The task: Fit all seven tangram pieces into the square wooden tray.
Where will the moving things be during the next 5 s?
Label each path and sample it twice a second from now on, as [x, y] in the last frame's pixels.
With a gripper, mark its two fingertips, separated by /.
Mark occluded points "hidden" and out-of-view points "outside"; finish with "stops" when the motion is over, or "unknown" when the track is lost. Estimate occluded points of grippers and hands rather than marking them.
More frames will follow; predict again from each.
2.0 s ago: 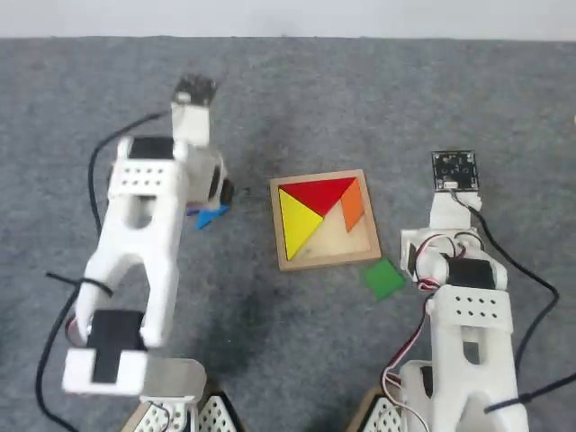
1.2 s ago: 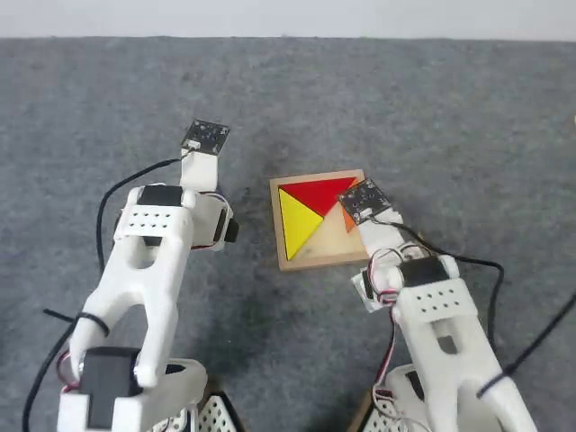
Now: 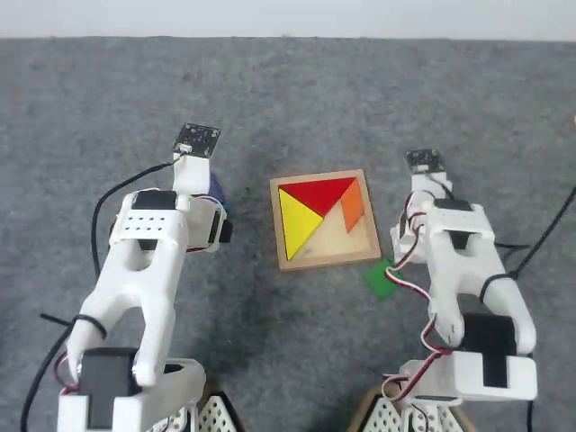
right gripper: [404, 255]/[429, 252] [402, 254]/[427, 249] [400, 253]/[424, 247] [399, 248]/[423, 241] [401, 248]/[425, 240] [399, 251]/[422, 241] [395, 248]/[419, 238] [388, 239]/[412, 231] [399, 247]/[421, 238] [403, 251]/[423, 243] [389, 237]/[408, 231]

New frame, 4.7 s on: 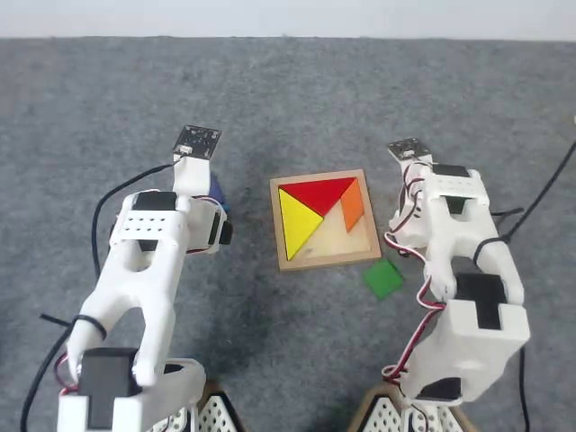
right gripper: [404, 253]/[423, 246] [379, 227]/[398, 221] [326, 206]/[345, 202] [322, 211]/[341, 206] [320, 217]/[339, 212] [320, 223]/[339, 218] [315, 224]/[334, 218] [313, 226]/[332, 219] [312, 230]/[330, 222] [312, 225]/[331, 218] [324, 211]/[343, 204]

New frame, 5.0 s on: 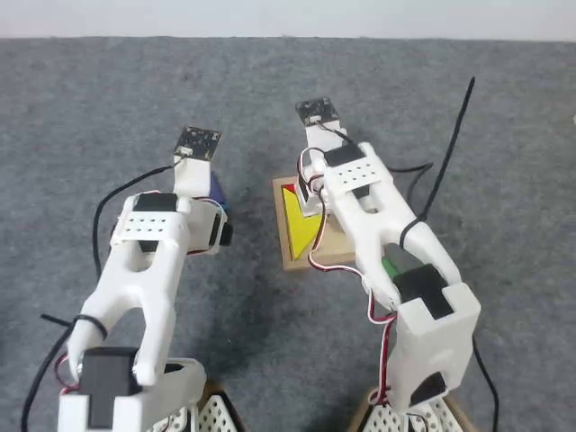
left gripper: [191, 238]/[225, 244] [191, 238]/[225, 244] [191, 239]/[225, 245] [191, 239]/[225, 245] [190, 232]/[224, 238] [188, 195]/[222, 201] [205, 211]/[239, 221] [201, 225]/[234, 235] stops
right gripper: [324, 211]/[343, 204] [322, 225]/[341, 218] [320, 234]/[340, 226] [319, 232]/[341, 222] [352, 232]/[377, 224] [394, 254]/[421, 250] [388, 284]/[415, 275] [374, 294]/[400, 281] [370, 290]/[396, 276] [368, 282]/[394, 267] [366, 273]/[392, 258]

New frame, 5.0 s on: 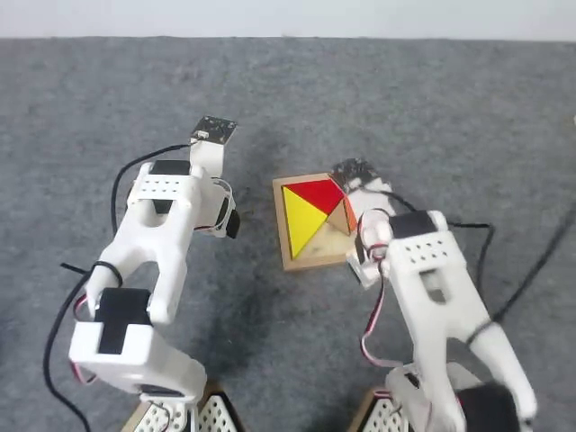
purple triangle: hidden [208, 196] [208, 196] [208, 196] [208, 196] [208, 196] [208, 196] [207, 197] [210, 202] [213, 205] [218, 206]
small blue triangle: hidden [211, 213] [211, 213] [211, 213] [211, 213] [211, 213] [211, 213] [211, 213] [214, 223] [215, 231] [215, 232]
left gripper: [199, 227]/[232, 237] [190, 227]/[223, 236] [186, 228]/[219, 236] [185, 228]/[219, 236] [185, 228]/[219, 236] [185, 228]/[219, 236] [176, 208]/[208, 215] [177, 188]/[207, 196] [192, 197]/[224, 208] [202, 201]/[233, 213] [210, 202]/[237, 214]
right gripper: [366, 273]/[392, 258] [328, 255]/[353, 237] [317, 247]/[341, 227] [318, 247]/[343, 226] [321, 238]/[346, 218] [324, 229]/[350, 211] [346, 239]/[373, 225] [384, 272]/[412, 264] [401, 281]/[430, 277] [405, 279]/[434, 276] [415, 279]/[443, 279]

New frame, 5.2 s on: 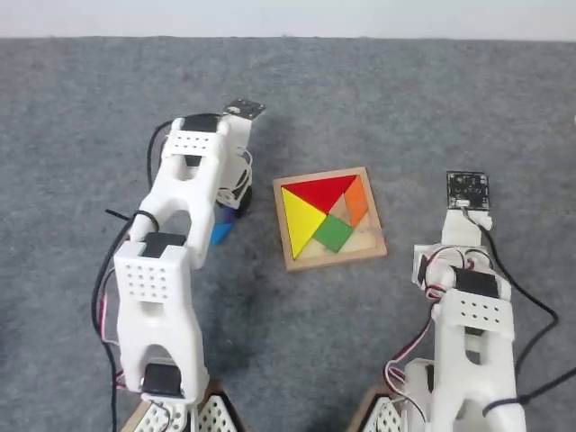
purple triangle: [220, 207] [219, 197] hidden hidden hidden [347, 219] [356, 228] [362, 233] hidden hidden hidden
left gripper: [213, 203]/[239, 216] [213, 189]/[238, 201] [273, 188]/[296, 203] [319, 196]/[342, 212] [330, 203]/[353, 217] [340, 209]/[363, 223] [349, 217]/[371, 232] [355, 222]/[376, 237] [356, 225]/[377, 239] [352, 219]/[372, 232] [349, 213]/[367, 225]
right gripper: [421, 279]/[450, 281] [421, 279]/[450, 281] [434, 281]/[462, 286] [444, 282]/[472, 290] [449, 283]/[476, 293] [452, 284]/[479, 294] stops

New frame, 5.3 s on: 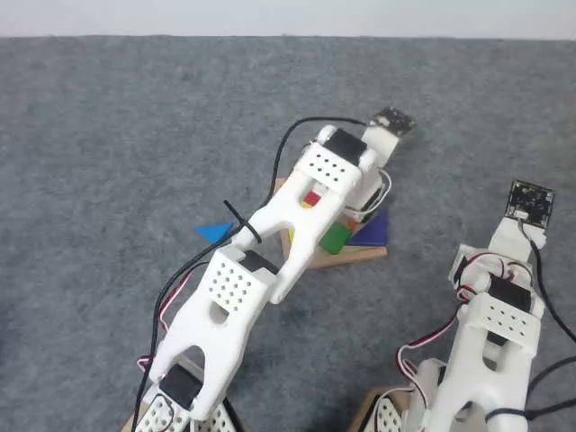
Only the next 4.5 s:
purple triangle: [373, 233] [373, 233] [373, 233] [373, 234] [373, 235] [367, 236] [360, 238] stops
left gripper: [347, 209]/[364, 220] [357, 208]/[374, 220] [357, 216]/[373, 227] [354, 208]/[370, 219] [374, 213]/[391, 225] [379, 221]/[395, 233] [360, 214]/[377, 224] [327, 173]/[345, 180] [209, 161]/[237, 167] [200, 229]/[229, 241]
right gripper: [454, 282]/[481, 292] [478, 283]/[502, 299] [494, 284]/[517, 303] [494, 284]/[517, 303] [493, 284]/[516, 303] [492, 283]/[515, 302] [490, 283]/[513, 301] [481, 281]/[505, 296] [451, 278]/[478, 286] [445, 280]/[473, 286]

